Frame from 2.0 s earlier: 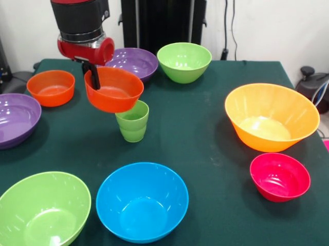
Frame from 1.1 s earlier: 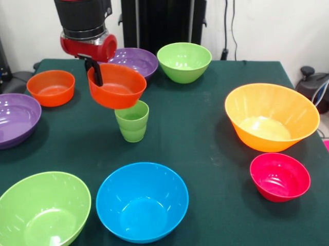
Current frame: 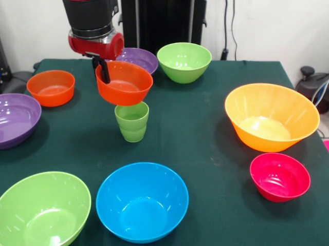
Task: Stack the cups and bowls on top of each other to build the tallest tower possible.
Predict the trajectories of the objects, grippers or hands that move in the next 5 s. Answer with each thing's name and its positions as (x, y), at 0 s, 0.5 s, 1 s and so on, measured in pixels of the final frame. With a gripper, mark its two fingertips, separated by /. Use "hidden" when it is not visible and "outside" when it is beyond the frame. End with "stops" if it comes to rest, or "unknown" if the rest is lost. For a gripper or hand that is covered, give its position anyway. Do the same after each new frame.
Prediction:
orange bowl: (124, 83) (125, 83) (131, 84) (139, 86) (138, 95) (134, 103) (135, 105) (136, 99) (131, 89) (132, 88) (134, 91)
gripper: (105, 83)/(105, 83) (106, 83)/(106, 83) (111, 83)/(111, 83) (120, 86)/(120, 86) (118, 94)/(118, 94) (111, 103)/(111, 103) (116, 108)/(116, 108) (117, 98)/(117, 98) (110, 88)/(110, 88) (110, 89)/(110, 89) (114, 91)/(114, 91)

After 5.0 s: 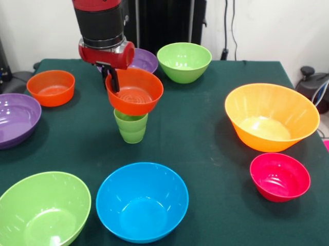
orange bowl: (134, 91) (135, 91) (135, 90) (138, 93) (136, 92) (133, 92) (130, 93) (125, 97) (122, 99) stops
gripper: (114, 91)/(114, 91) (115, 91)/(115, 91) (116, 90)/(116, 90) (119, 95)/(119, 95) (117, 96)/(117, 96) (113, 97)/(113, 97) (110, 97)/(110, 97) (106, 97)/(106, 97) (104, 98)/(104, 98) stops

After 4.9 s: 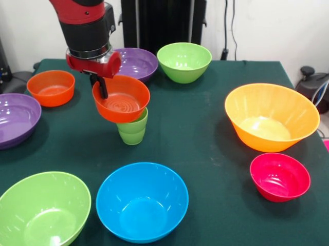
orange bowl: (121, 98) (121, 98) (122, 98) (123, 97) (123, 97) (123, 96) (123, 91) (132, 90) (138, 90) (140, 90) (141, 92)
gripper: (103, 98)/(103, 98) (103, 97)/(103, 97) (104, 97)/(104, 97) (104, 97)/(104, 97) (104, 97)/(104, 97) (102, 94)/(102, 94) (103, 90)/(103, 90) (112, 90)/(112, 90) (118, 90)/(118, 90) stops

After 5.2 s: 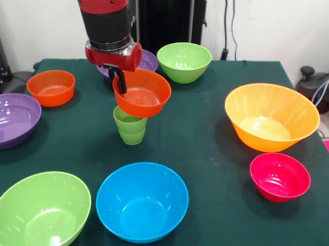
orange bowl: (142, 93) (143, 95) (140, 94) (136, 94) (132, 94) (130, 94) (130, 94) (132, 94) (133, 94) (133, 99) (134, 103)
gripper: (122, 93)/(122, 93) (123, 94)/(123, 94) (121, 94)/(121, 94) (115, 93)/(115, 93) (111, 93)/(111, 93) (111, 93)/(111, 93) (112, 93)/(112, 93) (112, 93)/(112, 93) (114, 93)/(114, 93) (122, 95)/(107, 91) (123, 95)/(107, 92)

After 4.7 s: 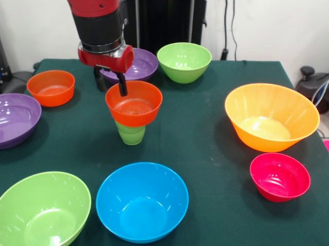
gripper: (122, 95)/(106, 91) (123, 96)/(107, 92) (121, 95)/(105, 91) (107, 79)/(91, 75) (87, 46)/(72, 43) (81, 47)/(65, 44) (87, 67)/(72, 64) (92, 78)/(77, 74) (83, 79)/(68, 75) (65, 72)/(50, 67) (56, 69)/(41, 64)

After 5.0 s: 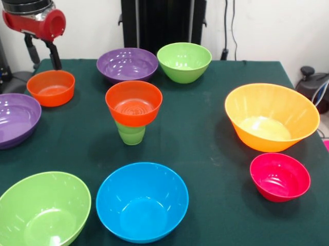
gripper: (56, 69)/(41, 64) (52, 70)/(37, 65) (50, 79)/(35, 74) (66, 91)/(52, 87) (69, 98)/(55, 93) (69, 102)/(54, 97) (63, 104)/(49, 99) (64, 106)/(50, 101) stops

